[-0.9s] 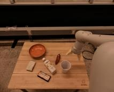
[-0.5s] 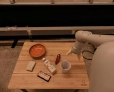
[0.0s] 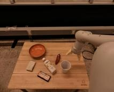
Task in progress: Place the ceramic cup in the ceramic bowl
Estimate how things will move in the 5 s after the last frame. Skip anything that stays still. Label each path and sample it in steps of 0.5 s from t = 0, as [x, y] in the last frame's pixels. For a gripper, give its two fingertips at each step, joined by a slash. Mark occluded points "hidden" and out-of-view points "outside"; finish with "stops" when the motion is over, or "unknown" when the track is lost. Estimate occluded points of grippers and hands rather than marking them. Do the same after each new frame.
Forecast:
translucent white cup: [66, 67] [66, 67] [66, 67] [66, 67] [66, 67] [66, 67] [66, 67] [66, 67] [66, 67] [68, 66] [64, 60]
robot's right gripper: [66, 57]/[78, 60] [66, 57]/[78, 60] [66, 57]/[78, 60] [66, 57]/[78, 60] [67, 60]/[79, 63] [68, 64]/[81, 66] [68, 65]/[80, 66] [67, 66]/[79, 67] [69, 67]/[75, 68] [72, 66]/[73, 66] [69, 60]/[70, 60]

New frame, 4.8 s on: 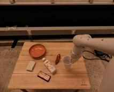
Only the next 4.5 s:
translucent white cup: [68, 62] [59, 57] [49, 52] [40, 49] [35, 46] [34, 47] [36, 49] [38, 50] stops
robot's right gripper: [71, 62]/[72, 62] [64, 56]/[64, 57] [53, 52]/[54, 52] [44, 49]/[45, 49] [38, 46]/[38, 46] [36, 47]/[42, 46] [34, 49]/[45, 49] [34, 49]/[45, 49] [35, 47]/[47, 46] [38, 45]/[49, 43]

